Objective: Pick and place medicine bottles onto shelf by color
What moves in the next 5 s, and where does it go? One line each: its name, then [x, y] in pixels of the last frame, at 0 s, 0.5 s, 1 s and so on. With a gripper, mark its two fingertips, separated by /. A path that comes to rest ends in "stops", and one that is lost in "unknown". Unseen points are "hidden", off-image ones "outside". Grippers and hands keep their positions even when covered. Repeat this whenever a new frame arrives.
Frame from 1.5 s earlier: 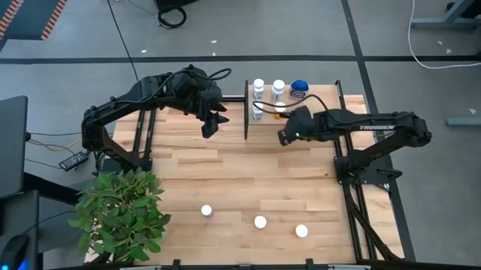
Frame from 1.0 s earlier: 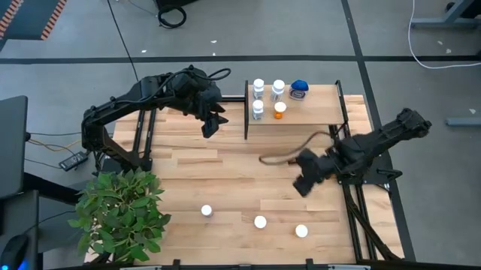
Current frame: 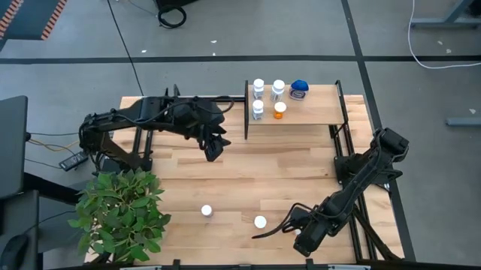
orange pill bottle with white cap: [301, 231] hidden hidden hidden hidden hidden hidden hidden hidden [302, 105] [300, 109]
robot's left gripper: [226, 132]/[230, 143] [224, 138]/[228, 148] [225, 138]/[228, 149] [224, 138]/[228, 149] [224, 138]/[228, 149] [224, 138]/[228, 149] [224, 138]/[228, 149] [214, 120]/[216, 131] [212, 112]/[213, 122] [222, 101]/[225, 110] [223, 100]/[225, 109]
robot's right gripper: [300, 244]/[308, 230] [298, 236]/[307, 223] [296, 236]/[305, 222] [297, 238]/[305, 225] [298, 237]/[305, 227] [299, 232]/[305, 222] [283, 195]/[290, 184] [284, 145]/[293, 138] [295, 121]/[306, 117] [297, 106]/[307, 104] [295, 110]/[306, 108]

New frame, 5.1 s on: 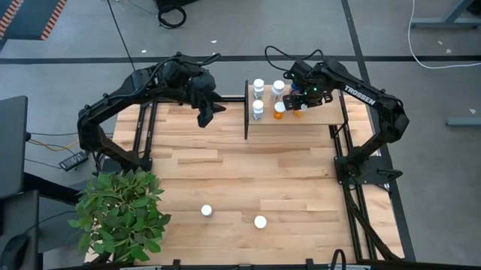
robot's left gripper: [223, 100]/[225, 109] [223, 101]/[225, 109] [220, 103]/[223, 112] [220, 106]/[222, 115] [219, 122]/[219, 130] [220, 134]/[221, 143] [219, 149]/[220, 159] [219, 153]/[219, 163] stops
robot's right gripper: [295, 110]/[306, 108] [294, 110]/[306, 108] [299, 107]/[314, 105] [282, 135]/[297, 132] [262, 199]/[277, 194] [256, 226]/[269, 217] [253, 224]/[266, 215] [255, 224]/[268, 216] [254, 227]/[267, 219] [255, 228]/[265, 221] [263, 224]/[272, 218]

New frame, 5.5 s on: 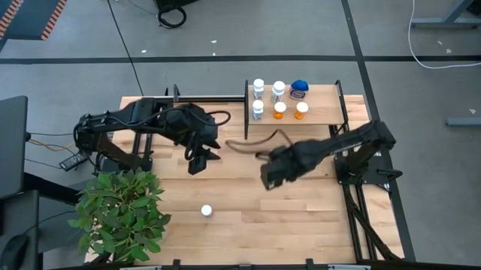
orange pill bottle with white cap: hidden hidden hidden hidden [331, 93] [325, 93] [321, 93] stops
robot's left gripper: [220, 148]/[220, 158] [220, 129]/[221, 139] [222, 120]/[223, 131] [226, 114]/[227, 125] [224, 105]/[227, 115] [224, 105]/[227, 115] [223, 108]/[226, 117] stops
robot's right gripper: [277, 180]/[288, 175] [287, 158]/[299, 155] [291, 140]/[303, 140] [309, 109]/[321, 112] [325, 94]/[336, 96] [316, 95]/[328, 95] [316, 92]/[327, 93] stops

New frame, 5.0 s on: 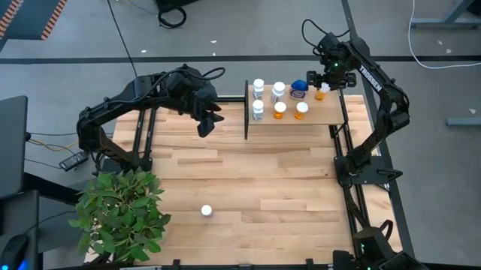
white bottle with purple label: [207, 211] [207, 211] [207, 211] [207, 211] [207, 211] [207, 211] [207, 211] hidden hidden hidden [243, 189]
robot's left gripper: [221, 110]/[223, 119] [221, 110]/[223, 119] [221, 113]/[223, 122] [213, 138]/[213, 147] [206, 167]/[207, 180] [203, 196]/[201, 212] [209, 199]/[205, 214] [210, 202]/[204, 217] [211, 204]/[208, 215] [221, 197]/[220, 207] [250, 173]/[248, 185]
robot's right gripper: [317, 90]/[330, 91] [317, 81]/[330, 82] [301, 94]/[314, 95] [289, 125]/[301, 123] [292, 156]/[303, 148] [300, 173]/[309, 163] [304, 179]/[312, 169] [303, 179]/[312, 169] [303, 179]/[312, 169] [305, 181]/[313, 170] [296, 184]/[302, 168]

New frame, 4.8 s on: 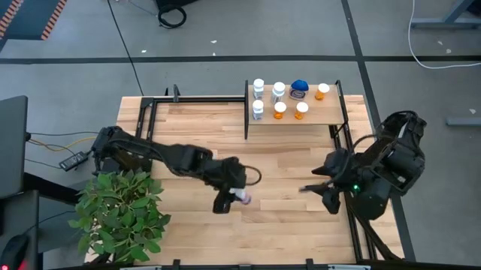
white bottle with purple label: [241, 196] [246, 178] [251, 164] [252, 162] [253, 160] [265, 150] [277, 140] [293, 129] [319, 121] [328, 117] [326, 118]
robot's left gripper: [242, 189]/[241, 199] [249, 158]/[248, 169] [251, 156]/[251, 166] [253, 157]/[253, 168] [254, 156]/[254, 166] [253, 154]/[252, 165] [236, 119]/[236, 130] [232, 118]/[232, 128] [232, 117]/[232, 128] [232, 119]/[233, 129] [232, 122]/[233, 132]
robot's right gripper: [307, 187]/[313, 172] [269, 176]/[278, 157] [254, 177]/[261, 157] [249, 170]/[258, 153] [249, 168]/[257, 155] [249, 165]/[254, 156] [269, 147]/[278, 141] [285, 129]/[295, 126] [313, 121]/[322, 119] [325, 113]/[334, 113] [320, 115]/[328, 117]

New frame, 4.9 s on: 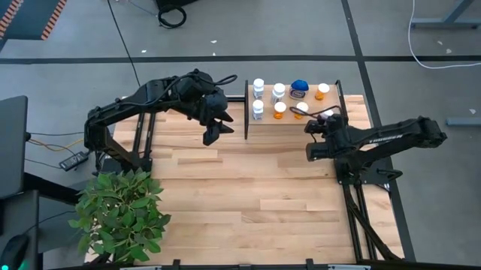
robot's left gripper: [233, 122]/[233, 132] [231, 123]/[231, 133] [231, 123]/[231, 133] [231, 123]/[231, 133] [231, 123]/[231, 133] [231, 123]/[231, 133] [234, 127]/[234, 137] [236, 134]/[236, 144] [239, 132]/[239, 143] [242, 130]/[242, 141] [242, 130]/[242, 141]
robot's right gripper: [319, 114]/[328, 116] [324, 112]/[333, 114] [324, 109]/[333, 111] [324, 108]/[333, 110] [322, 111]/[332, 113] [315, 109]/[326, 110] [324, 107]/[335, 107] [325, 103]/[337, 104] [325, 110]/[336, 111] [328, 121]/[339, 123] [330, 116]/[341, 118]

